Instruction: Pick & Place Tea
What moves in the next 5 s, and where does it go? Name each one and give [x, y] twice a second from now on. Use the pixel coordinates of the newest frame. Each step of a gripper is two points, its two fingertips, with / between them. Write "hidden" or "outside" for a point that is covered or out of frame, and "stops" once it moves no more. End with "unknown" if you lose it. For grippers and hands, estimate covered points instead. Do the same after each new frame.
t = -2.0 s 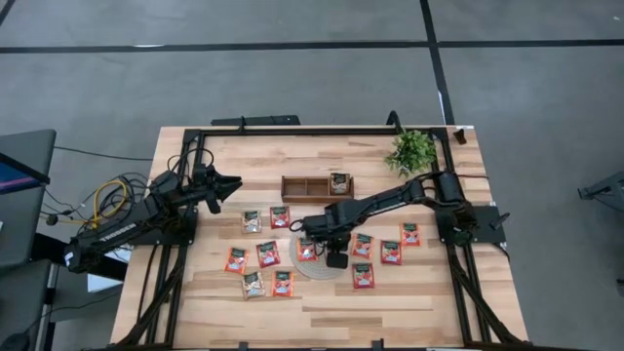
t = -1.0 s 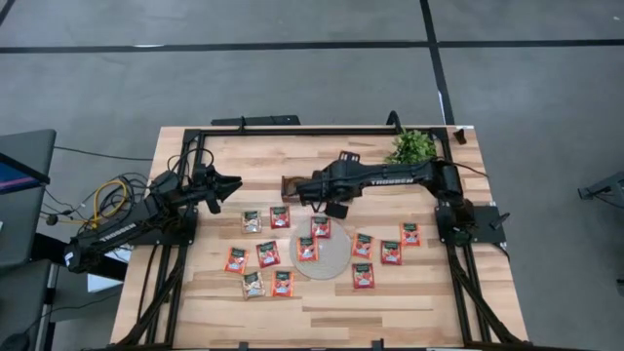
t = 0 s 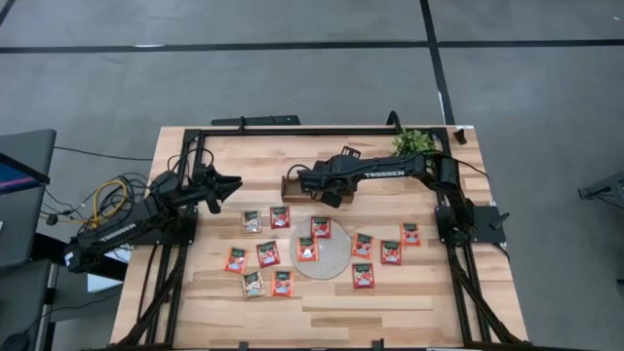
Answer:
robot's left gripper: [242, 179]/[243, 184] [242, 179]/[243, 184] [242, 179]/[243, 184] [242, 179]/[243, 184] [242, 179]/[243, 184] [242, 179]/[243, 184] [242, 179]/[242, 183] [240, 175]/[241, 180] [256, 182]/[258, 187] [249, 200]/[252, 206] [247, 205]/[249, 212]
robot's right gripper: [342, 173]/[342, 173] [343, 171]/[343, 171] [345, 171]/[345, 171] [345, 171]/[345, 171] [344, 173]/[346, 170] [350, 170]/[352, 167] [369, 162]/[372, 159] [388, 174]/[391, 172] [385, 187]/[387, 185] stops

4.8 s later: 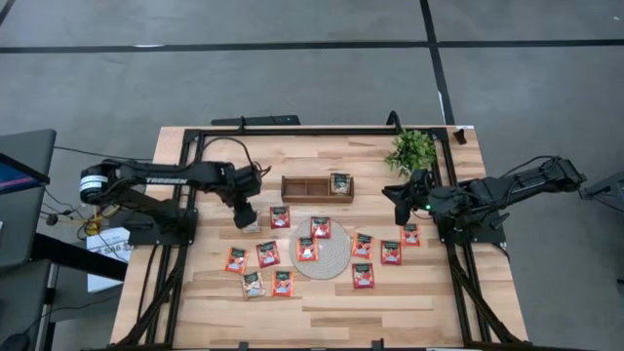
beige tea bag: [252, 221] [252, 221] hidden hidden hidden hidden [254, 214] [276, 196] [306, 195] [315, 200] [314, 196]
robot's left gripper: [247, 205]/[250, 211] [251, 201]/[252, 208] [252, 205]/[254, 212] [252, 209]/[253, 215] [252, 212]/[253, 212] [253, 210]/[253, 210] [247, 208]/[247, 208] [273, 187]/[273, 187] [306, 189]/[306, 189] [312, 189]/[312, 189] [314, 187]/[314, 187]
robot's right gripper: [382, 191]/[384, 188] [382, 191]/[384, 189] [382, 193]/[384, 190] [382, 193]/[384, 190] [382, 193]/[384, 190] [382, 193]/[384, 190] [381, 193]/[383, 190] [361, 197]/[362, 194] [336, 195]/[338, 187] [324, 198]/[325, 186] [323, 198]/[324, 187]

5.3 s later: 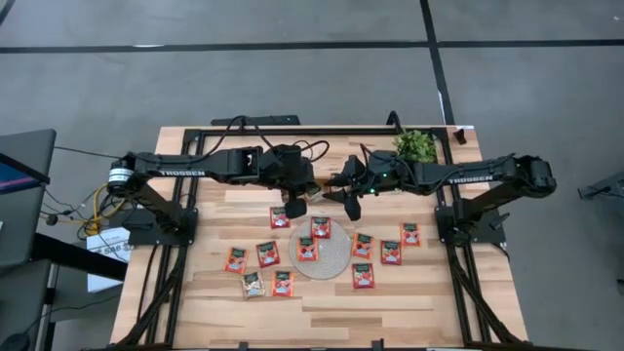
beige tea bag: [313, 192] [312, 192] [320, 202] [322, 208] [324, 214] [324, 216] [324, 216] hidden hidden hidden hidden
robot's left gripper: [317, 186]/[317, 186] [316, 187]/[316, 187] [322, 190]/[322, 190] [325, 195]/[325, 195] [325, 193]/[325, 193] [294, 202]/[294, 202] [268, 201]/[268, 201] [242, 202]/[242, 202] [242, 199]/[242, 199] stops
robot's right gripper: [323, 195]/[324, 185] [324, 194]/[326, 185] [324, 193]/[325, 184] [327, 195]/[328, 188] [328, 198]/[329, 189] [334, 217]/[336, 209] [328, 221]/[333, 216] [328, 221]/[335, 218] [315, 219]/[322, 215] [317, 224]/[324, 221] [323, 225]/[329, 222]

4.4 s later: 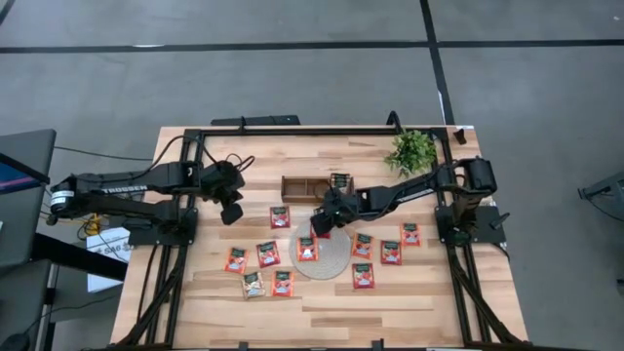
robot's right gripper: [316, 224]/[323, 221] [323, 224]/[329, 221] [328, 225]/[333, 223] [336, 224]/[342, 222] [351, 220]/[357, 218] [355, 218]/[360, 215] [355, 214]/[361, 212] [354, 215]/[359, 211] [354, 219]/[359, 216] [357, 218]/[358, 217] [357, 215]/[357, 215]

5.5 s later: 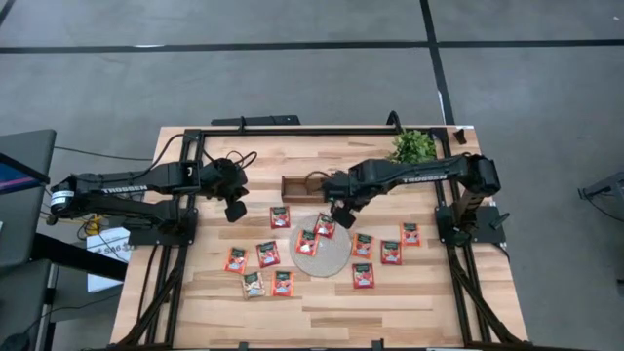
robot's right gripper: [353, 200]/[353, 200] [349, 177]/[349, 177] [344, 174]/[344, 174] [343, 172]/[343, 172] [347, 176]/[347, 176] [345, 177]/[345, 177] [346, 179]/[346, 179] [344, 180]/[344, 177] [350, 182]/[350, 178] [392, 213]/[392, 209] [408, 225]/[410, 221]

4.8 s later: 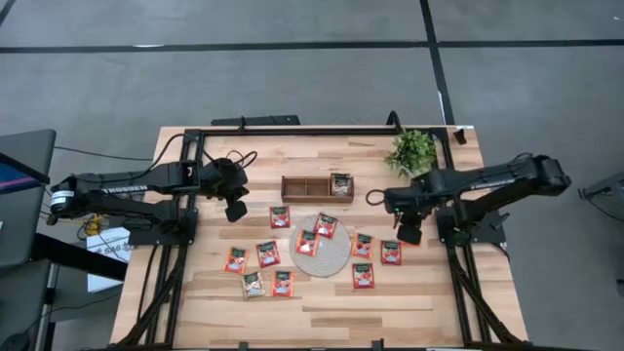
orange tea bag: [410, 234] hidden hidden [410, 234] [410, 234] [409, 232] hidden hidden [339, 177] [310, 175] [297, 175]
robot's left gripper: [250, 192]/[250, 192] [250, 191]/[250, 191] [251, 191]/[251, 191] [252, 190]/[252, 190] [252, 190]/[252, 190] [253, 190]/[253, 190] [258, 186]/[258, 186] [274, 170]/[274, 170] [277, 158]/[277, 158] [277, 157]/[277, 157] [281, 161]/[281, 161]
robot's right gripper: [405, 222]/[406, 218] [413, 229]/[414, 224] [411, 229]/[415, 221] [410, 227]/[414, 220] [408, 233]/[412, 226] [406, 228]/[407, 227] [409, 218]/[409, 218] [374, 188]/[374, 187] [342, 165]/[342, 165] [311, 165]/[311, 165] [300, 165]/[300, 165]

